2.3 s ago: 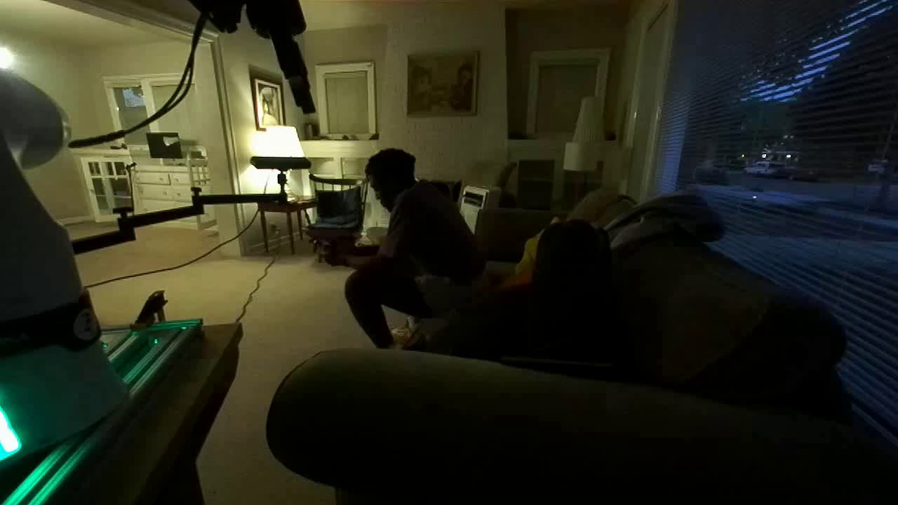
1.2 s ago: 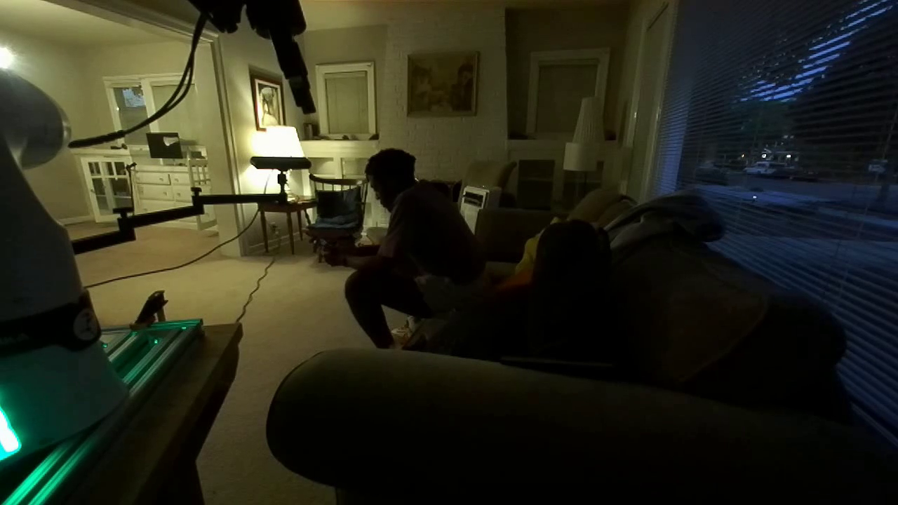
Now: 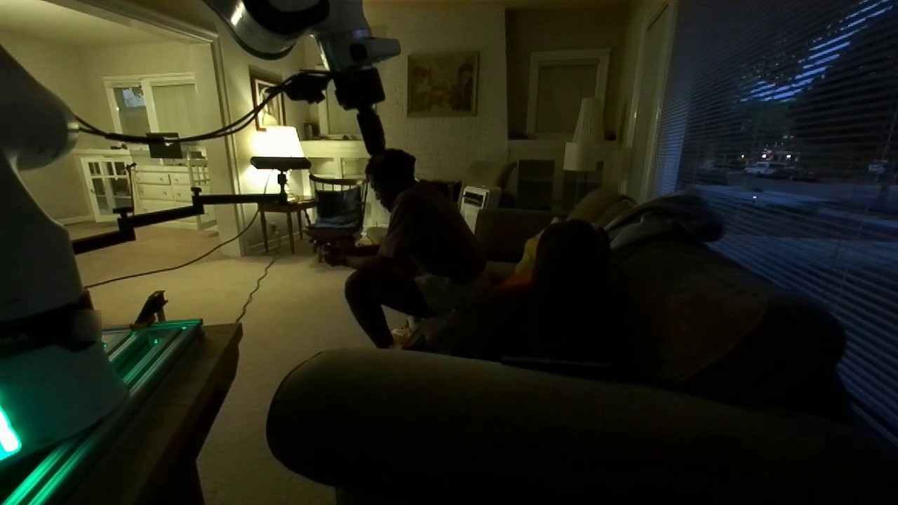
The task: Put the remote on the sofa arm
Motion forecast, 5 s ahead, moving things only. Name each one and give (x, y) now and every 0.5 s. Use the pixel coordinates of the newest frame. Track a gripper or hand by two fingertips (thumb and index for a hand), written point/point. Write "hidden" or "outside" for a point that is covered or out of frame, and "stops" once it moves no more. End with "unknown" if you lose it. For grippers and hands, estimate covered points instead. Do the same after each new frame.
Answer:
gripper: (386, 174)/(387, 166) (408, 211)/(410, 196) (422, 245)/(431, 227) (416, 273)/(431, 255) (417, 276)/(431, 259) (419, 292)/(436, 274) (426, 311)/(447, 292) (432, 323)/(455, 305) (433, 338)/(456, 321) (435, 346)/(459, 329) (436, 348)/(459, 331)

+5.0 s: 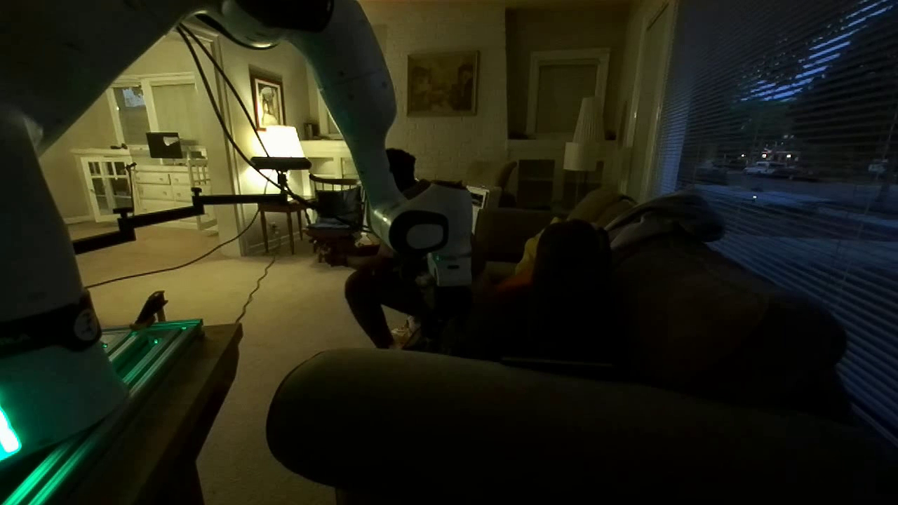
gripper: (436, 348)/(459, 331) (442, 353)/(458, 340) (451, 348)/(456, 345) (446, 349)/(456, 341) (435, 353)/(454, 336) (435, 360)/(453, 342) (443, 362)/(453, 351) (447, 362)/(455, 351) (451, 360)/(455, 354) (446, 332)/(451, 327) (436, 282)/(442, 276)

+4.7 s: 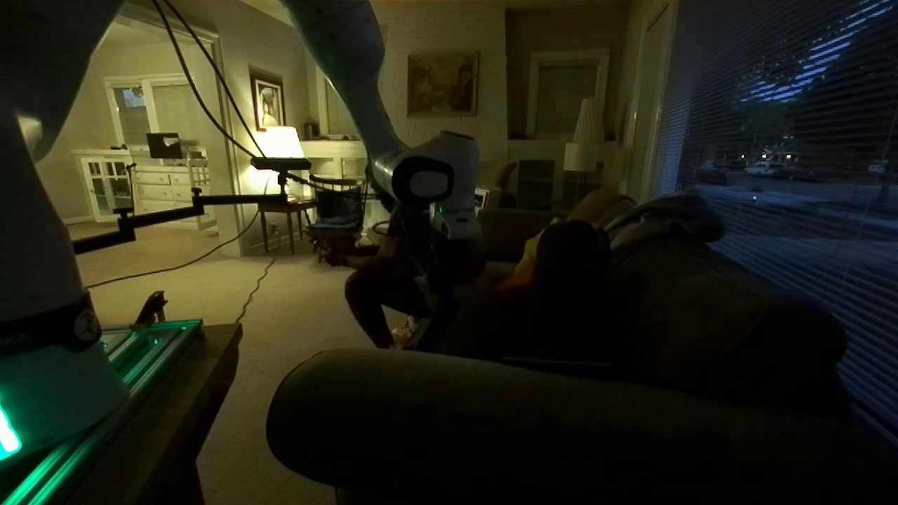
black remote control: (435, 327) (422, 302) (420, 312) (420, 324) (422, 335) (428, 344) (433, 355) (414, 360) (418, 358) (419, 359) (417, 365)
human hand: (326, 240)/(316, 245) (326, 240)/(316, 245) (326, 241)/(316, 247) (327, 242)/(317, 248) (328, 243)/(318, 248) (328, 243)/(319, 248) (328, 243)/(319, 248) (328, 243)/(319, 249) (329, 245)/(320, 252) (341, 250)/(332, 257) (367, 246)/(359, 253)
gripper: (442, 306)/(447, 301) (432, 274)/(439, 267) (428, 285)/(437, 276) (422, 308)/(432, 298) (421, 317)/(432, 306) (436, 339)/(447, 328) (459, 344)/(469, 333) (461, 373)/(470, 362) (465, 381)/(473, 370) (449, 384)/(466, 361) (424, 366)/(451, 333)

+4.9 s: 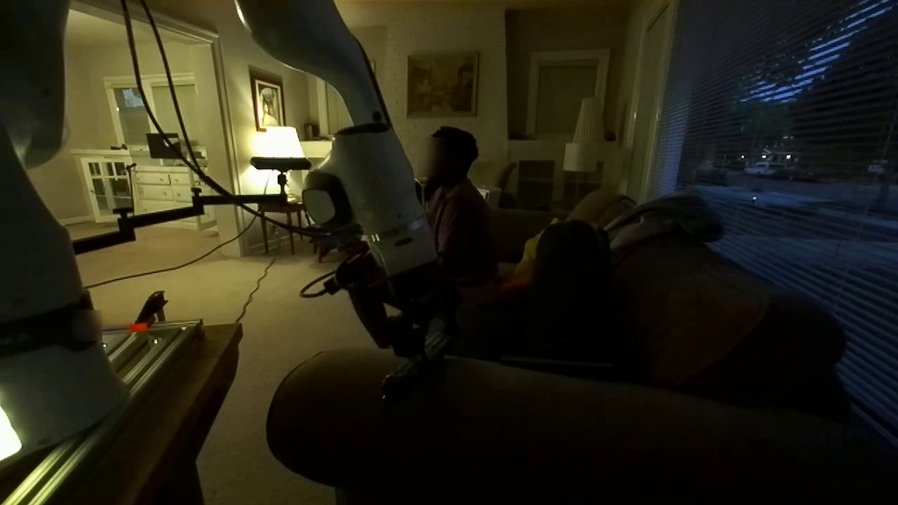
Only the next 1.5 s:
human hand: (363, 247)/(355, 254) (394, 241)/(385, 248) (372, 245)/(364, 253) (338, 252)/(329, 260)
gripper: (427, 369)/(454, 335) (392, 352)/(417, 320) (384, 320)/(404, 294) (389, 303)/(405, 280)

